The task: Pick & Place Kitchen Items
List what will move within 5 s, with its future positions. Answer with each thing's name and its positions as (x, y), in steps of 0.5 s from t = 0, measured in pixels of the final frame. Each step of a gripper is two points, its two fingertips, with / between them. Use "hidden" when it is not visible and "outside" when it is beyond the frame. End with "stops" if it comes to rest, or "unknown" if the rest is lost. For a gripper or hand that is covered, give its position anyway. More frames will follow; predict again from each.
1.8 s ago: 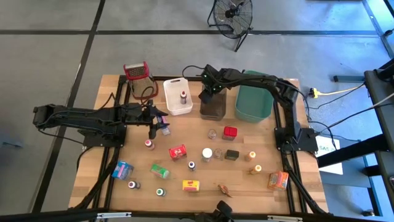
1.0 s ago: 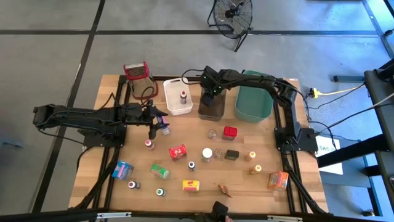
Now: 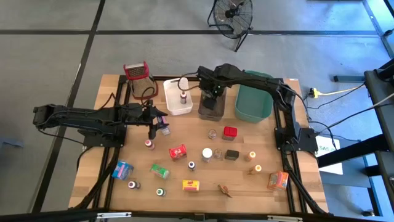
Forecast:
robot's right gripper: (210, 103)/(215, 92) (223, 127)/(229, 113) (241, 149)/(252, 139) (270, 167)/(286, 164) (272, 176)/(288, 174) (271, 178)/(287, 176) (274, 184)/(289, 181) (272, 182)/(287, 179) (276, 181)/(283, 180) (283, 177)/(287, 176) (265, 141)/(268, 139)

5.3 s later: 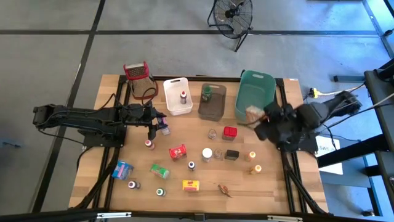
orange carton: (256, 117) (261, 96) (256, 88) (250, 87) (249, 85) stops
robot's right gripper: (260, 120)/(262, 117) (265, 91)/(269, 90) (257, 88)/(260, 87) (246, 88)/(249, 87) (248, 84)/(251, 84) (247, 85)/(250, 85) (247, 85)/(250, 85) (245, 86)/(250, 86) (242, 86)/(250, 86) (240, 80)/(249, 80) (237, 79)/(246, 78)

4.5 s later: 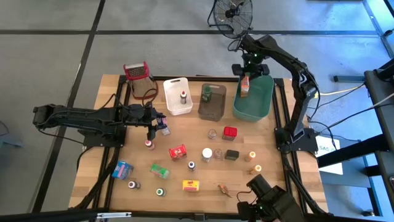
robot's right gripper: (240, 80)/(249, 80) (237, 79)/(246, 78) (252, 130)/(260, 125) (263, 180)/(272, 176) (260, 186)/(268, 181) (254, 182)/(261, 176) (249, 180)/(257, 174) (249, 176)/(256, 170) (249, 171)/(257, 165) (248, 169)/(255, 164) (249, 171)/(253, 168)

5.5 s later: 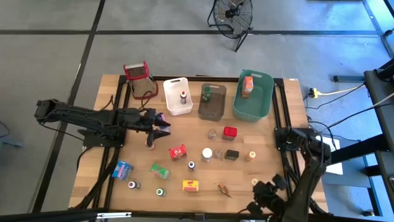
small amber bottle with yellow cap: (254, 184) hidden (199, 181) (193, 178) (192, 176) (190, 174) stops
robot's left gripper: (171, 126)/(171, 134) (174, 149)/(168, 160) (178, 164)/(172, 176) (193, 175)/(187, 186) (195, 173)/(189, 184) (197, 169)/(192, 180) (199, 169)/(193, 181) (201, 171)/(196, 183) (201, 171)/(196, 183) (200, 172)/(196, 181) (200, 175)/(197, 180)
robot's right gripper: (253, 188)/(257, 184) (225, 199)/(226, 193) (207, 192)/(207, 186) (202, 189)/(201, 183) (200, 187)/(200, 181) (198, 184)/(198, 178) stops

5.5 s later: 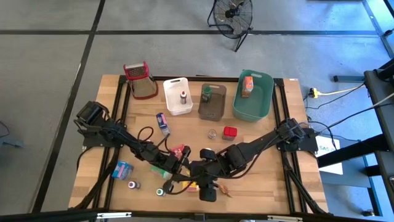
small amber bottle with yellow cap: (187, 173) (187, 175) (164, 124) (164, 103) (164, 82) (171, 85) (173, 87) (175, 90) stops
robot's left gripper: (199, 176)/(197, 181) (193, 175)/(191, 180) (171, 116)/(173, 121) (166, 81)/(169, 85) (169, 75)/(171, 78) (174, 79)/(176, 82) (175, 81)/(178, 83) (177, 83)/(180, 86) (177, 84)/(181, 87) (179, 80)/(182, 84) (181, 93)/(182, 98)
robot's right gripper: (196, 184)/(196, 175) (206, 176)/(208, 165) (213, 170)/(216, 159) (208, 154)/(211, 143) (212, 139)/(216, 130) (216, 124)/(219, 116) (217, 124)/(221, 115) (218, 126)/(221, 118) stops

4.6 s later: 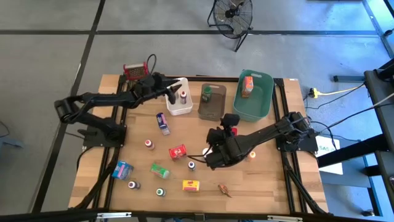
robot's left gripper: (179, 81)/(182, 85) (182, 96)/(182, 102) (184, 107)/(183, 115) (190, 125)/(187, 136) (203, 137)/(199, 147) (211, 148)/(206, 157) (204, 134)/(201, 144) (182, 129)/(180, 139) (177, 125)/(176, 136) stops
robot's right gripper: (218, 127)/(221, 118) (217, 130)/(220, 121) (217, 131)/(221, 123) (219, 136)/(222, 128) (227, 148)/(232, 138) (232, 159)/(237, 149) (230, 156)/(235, 146) (217, 160)/(220, 150) (212, 153)/(216, 139) (208, 157)/(210, 143) (204, 159)/(207, 146)

